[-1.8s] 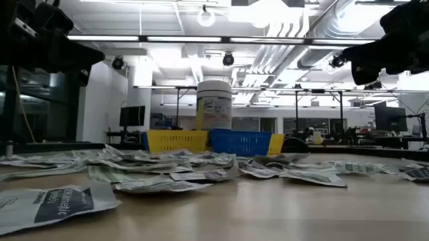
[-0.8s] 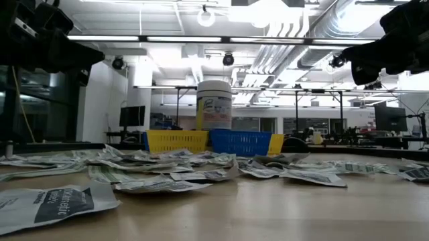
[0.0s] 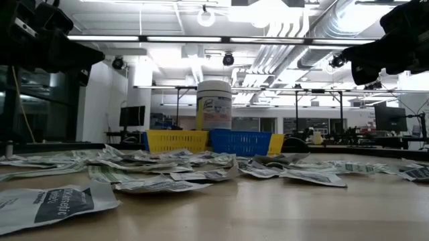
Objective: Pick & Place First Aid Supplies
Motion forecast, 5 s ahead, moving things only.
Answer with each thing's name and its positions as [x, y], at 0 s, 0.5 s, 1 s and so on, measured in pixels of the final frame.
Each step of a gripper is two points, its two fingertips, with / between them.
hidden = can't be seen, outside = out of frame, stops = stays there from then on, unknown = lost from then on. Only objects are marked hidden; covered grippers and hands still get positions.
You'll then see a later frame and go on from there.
robot's right gripper: [343, 55]/[343, 55] [343, 55]/[343, 55] [343, 55]/[343, 55] [334, 39]/[334, 39] [313, 48]/[313, 48] [323, 96]/[324, 96] [363, 127]/[363, 127] [355, 137]/[368, 140] [344, 160]/[355, 161] [348, 165]/[353, 165] [350, 162]/[350, 162]

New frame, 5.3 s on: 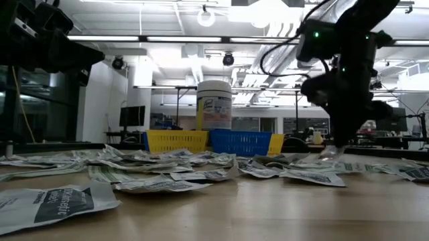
small white bandage packet: [330, 154] [310, 127] [280, 108] [269, 118] [258, 127] hidden hidden hidden hidden hidden hidden
robot's right gripper: [339, 148]/[339, 148] [320, 117]/[320, 117] [291, 103]/[291, 103] [278, 111]/[278, 111] [264, 121]/[264, 121] [257, 127]/[257, 127] [255, 123]/[262, 126] [273, 111]/[279, 115] [295, 114]/[298, 119] [290, 140]/[288, 141] [278, 152]/[276, 152]

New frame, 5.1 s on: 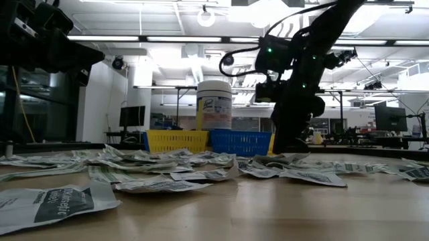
thin white first aid packet: [273, 157] [273, 157] [271, 146] [267, 127] [263, 109] [254, 113] [248, 126] hidden hidden hidden hidden
robot's right gripper: [277, 154]/[275, 154] [279, 159]/[277, 158] [279, 156]/[279, 156] [279, 119]/[279, 119] [274, 107]/[274, 107] [262, 112]/[262, 112] [255, 130]/[255, 130] [257, 130]/[260, 131] [261, 118]/[267, 121] [302, 121]/[307, 126] [338, 143]/[344, 148]

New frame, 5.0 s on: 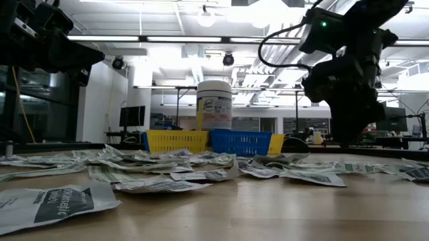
robot's right gripper: [338, 143]/[344, 148] [341, 160]/[346, 164] [344, 172]/[348, 173] [344, 174]/[344, 175] [324, 142]/[324, 142] [323, 135]/[323, 135] [333, 151]/[340, 157] [337, 153]/[345, 158] [338, 159]/[347, 164] [332, 163]/[341, 169] [339, 168]/[339, 168]

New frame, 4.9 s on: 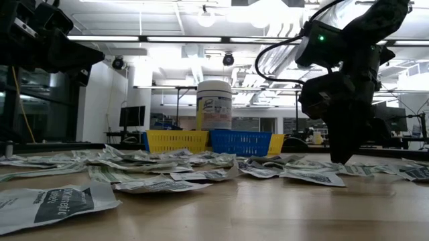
white packet with dark label: [320, 165] [320, 159] [299, 132] [263, 98] [255, 102] [237, 124] hidden hidden hidden hidden hidden
green-printed bandage packet: [355, 171] [360, 170] [368, 172] stops
robot's right gripper: [337, 167]/[340, 169] [333, 160]/[333, 160] [308, 122]/[308, 122] [271, 91]/[271, 91] [264, 104]/[264, 104] [247, 120]/[247, 120] [241, 121]/[245, 125] [254, 109]/[263, 117] [301, 110]/[310, 122] [383, 99]/[383, 110] [408, 106]/[397, 116]

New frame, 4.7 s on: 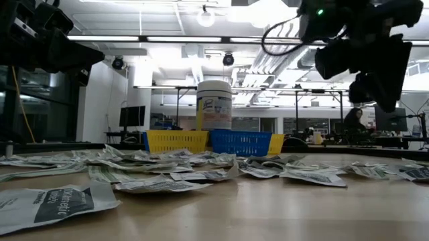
robot's right gripper: [395, 102]/[391, 112] [403, 117]/[389, 126] [417, 130]/[399, 139] [420, 141]/[401, 149] [428, 149]/[408, 157] outside/[413, 159] outside/[420, 159] outside/[428, 154] [404, 120]/[404, 120] [396, 131]/[394, 132] [417, 145]/[387, 153]

